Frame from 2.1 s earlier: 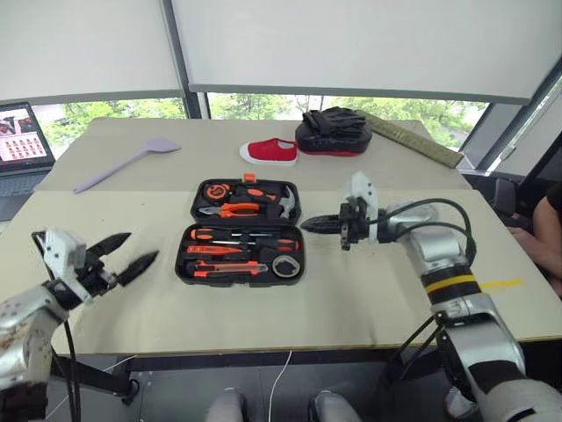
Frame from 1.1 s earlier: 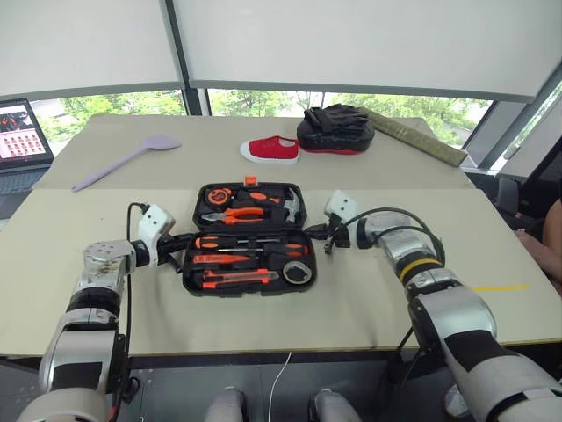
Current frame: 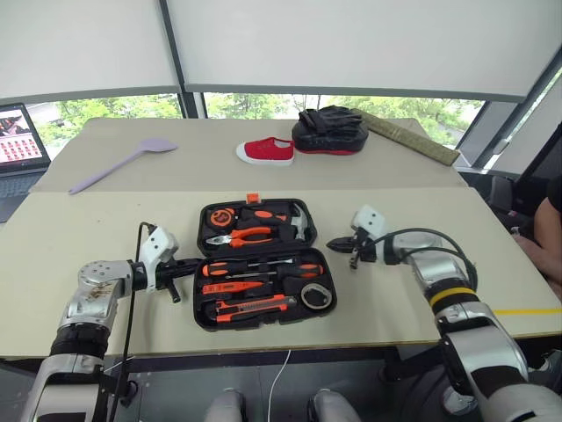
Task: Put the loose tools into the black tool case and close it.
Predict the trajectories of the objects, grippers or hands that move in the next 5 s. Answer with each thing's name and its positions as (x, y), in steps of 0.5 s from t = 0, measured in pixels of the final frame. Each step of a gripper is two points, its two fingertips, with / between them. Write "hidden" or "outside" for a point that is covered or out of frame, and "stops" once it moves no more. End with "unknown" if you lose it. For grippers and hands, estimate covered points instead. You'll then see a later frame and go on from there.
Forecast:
black tool case: (262, 263) (261, 267) (261, 269) (261, 269) (261, 269) (265, 277) (270, 285) (272, 289) (270, 287) (260, 274) (255, 268)
left gripper: (206, 260)/(206, 265) (205, 258)/(207, 264) (207, 249)/(210, 255) (213, 236)/(215, 239) (217, 236)/(220, 239) (201, 246)/(211, 258) (186, 255)/(202, 277) (176, 254)/(193, 275) (210, 229)/(211, 232) (204, 255)/(204, 258) (199, 258)/(200, 260)
right gripper: (326, 244)/(327, 246) (316, 254)/(316, 258) (315, 251)/(316, 255) (307, 237)/(310, 242) (308, 235)/(311, 240) (324, 241)/(322, 256) (340, 248)/(334, 271) (359, 269)/(351, 296) (335, 327)/(335, 329) (309, 291)/(309, 293) (312, 271)/(312, 274)

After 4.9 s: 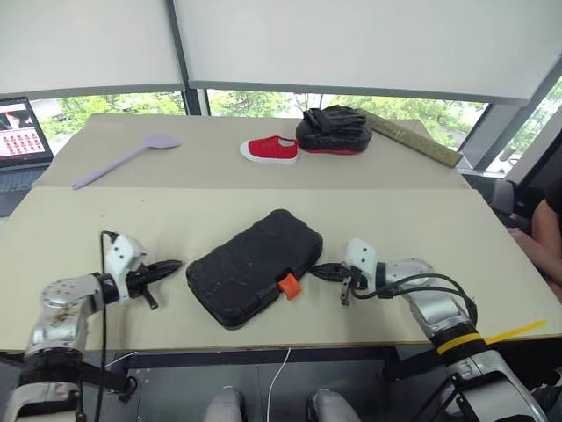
black tool case: (255, 268) (255, 268) (255, 273) (255, 273) (255, 273) (253, 274) (252, 274) (250, 274) (246, 275) stops
left gripper: (182, 261)/(183, 264) (266, 244)/(267, 247) (274, 262)/(274, 265) (270, 260)/(270, 263) (271, 259)/(271, 262) (270, 260)/(270, 263) (269, 261)/(269, 263) (268, 261)/(268, 264) (266, 261)/(266, 264) (268, 263)/(268, 266) (220, 270)/(228, 284)
right gripper: (308, 269)/(308, 272) (326, 281)/(326, 284) (297, 287)/(297, 289) (288, 293)/(288, 295) (305, 307)/(305, 309) (295, 305)/(295, 307) (286, 302)/(286, 305) (278, 299)/(278, 302) (275, 296)/(275, 298) (278, 292)/(278, 295) (308, 280)/(304, 296)

